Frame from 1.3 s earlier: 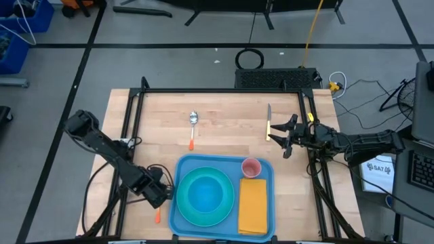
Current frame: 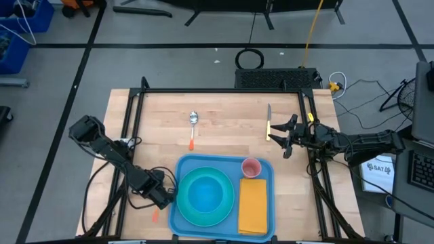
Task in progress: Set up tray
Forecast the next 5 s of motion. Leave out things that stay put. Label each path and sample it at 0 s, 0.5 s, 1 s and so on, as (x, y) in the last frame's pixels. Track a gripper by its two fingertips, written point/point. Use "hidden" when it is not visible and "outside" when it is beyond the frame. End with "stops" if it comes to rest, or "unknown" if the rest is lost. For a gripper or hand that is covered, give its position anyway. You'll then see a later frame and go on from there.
fork with orange handle: (161, 202) (177, 184) (192, 166) (208, 148) (227, 134) (227, 133) (228, 132) (229, 131) (233, 129) (247, 147) (259, 178)
robot's left gripper: (159, 196)/(160, 196) (163, 187)/(164, 187) (181, 163)/(181, 163) (212, 141)/(212, 141) (229, 129)/(229, 130) (231, 128)/(231, 128) (232, 129)/(232, 129) (233, 127)/(234, 128) (236, 133)/(237, 136) (234, 140)/(235, 143) (229, 137)/(230, 140)
robot's right gripper: (268, 134)/(270, 127) (268, 134)/(270, 127) (268, 134)/(270, 127) (263, 132)/(265, 124) (256, 125)/(258, 118) (239, 123)/(242, 115) (235, 117)/(238, 111) (237, 112)/(237, 112) (244, 107)/(244, 107) (250, 128)/(250, 128) (258, 159)/(258, 159)

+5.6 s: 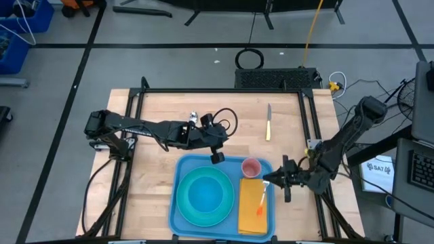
robot's left gripper: (227, 135)/(228, 138) (227, 136)/(228, 139) (226, 135)/(227, 138) (227, 135)/(227, 138) (227, 135)/(227, 138) (227, 135)/(227, 138) (227, 135)/(227, 138) (227, 136)/(228, 139) (226, 136)/(227, 139) (190, 122)/(192, 124) (188, 126)/(190, 127)
robot's right gripper: (263, 177)/(263, 177) (260, 185)/(260, 185) (260, 186)/(260, 186) (260, 183)/(260, 183) (261, 184)/(261, 184) (258, 190)/(260, 184) (258, 187)/(260, 181) (257, 181)/(258, 173) (263, 153)/(266, 145) (271, 126)/(277, 118) (271, 119)/(278, 112)

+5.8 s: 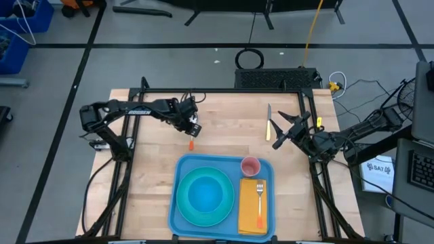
spoon with orange handle: (193, 131) (194, 130) (195, 128) (197, 127) (197, 124) (201, 121) (210, 121) (215, 124) (220, 126) stops
robot's left gripper: (189, 130)/(193, 132) (187, 131)/(193, 133) (193, 129)/(198, 130) (193, 130)/(195, 131) (193, 126)/(193, 126) (204, 121)/(204, 121) (214, 116)/(214, 116) (220, 121)/(220, 121) (224, 122)/(224, 122) stops
robot's right gripper: (271, 119)/(278, 112) (270, 119)/(278, 112) (270, 119)/(278, 112) (270, 119)/(278, 112) (270, 119)/(278, 112) (263, 125)/(269, 117) (246, 128)/(250, 120) (232, 120)/(237, 113) (231, 116)/(235, 109) (222, 117)/(224, 112) (223, 116)/(223, 116)

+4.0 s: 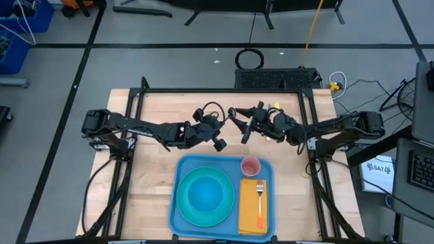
spoon with orange handle: (220, 126) (220, 127) (221, 127) (233, 131) (249, 156) (254, 191) (252, 210) stops
robot's left gripper: (224, 122)/(224, 122) (224, 122)/(224, 122) (225, 124)/(225, 124) (224, 125)/(226, 128) (221, 121)/(223, 124) (218, 118)/(220, 121) (215, 115)/(217, 118) stops
robot's right gripper: (231, 116)/(235, 109) (222, 117)/(224, 112) (223, 116)/(223, 116) (231, 114)/(231, 114) (246, 147)/(246, 147) (247, 185)/(246, 184) (243, 204)/(243, 204) (248, 199)/(248, 199) (248, 201)/(248, 201) (248, 201)/(248, 200) (249, 204)/(250, 198)

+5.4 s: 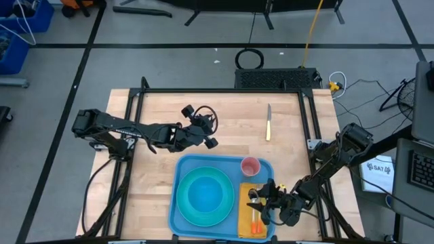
robot's right gripper: (247, 204)/(250, 195) (249, 198)/(253, 190) (250, 195)/(254, 188) (256, 172)/(258, 166) (266, 131)/(270, 127) (268, 131)/(271, 128) (267, 129)/(274, 125) (263, 132)/(270, 129) (265, 134)/(270, 131) (268, 129)/(270, 128) (273, 134)/(275, 133)

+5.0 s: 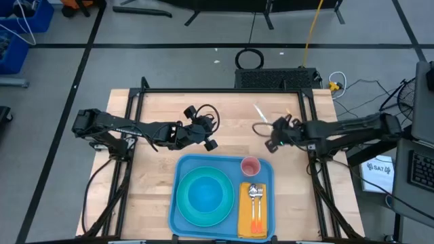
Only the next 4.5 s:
knife with pale yellow handle: (264, 119) (255, 163) (253, 190) (257, 204) (255, 209) (252, 209) (254, 208) (253, 207) (250, 207) (249, 207)
robot's right gripper: (273, 134)/(275, 133) (255, 169)/(256, 167) (264, 205)/(265, 203) (285, 227)/(286, 226) (272, 222)/(274, 221) (259, 223)/(261, 222) (265, 217)/(267, 216) (260, 222)/(263, 221) (257, 221)/(259, 220) (261, 220)/(263, 219)

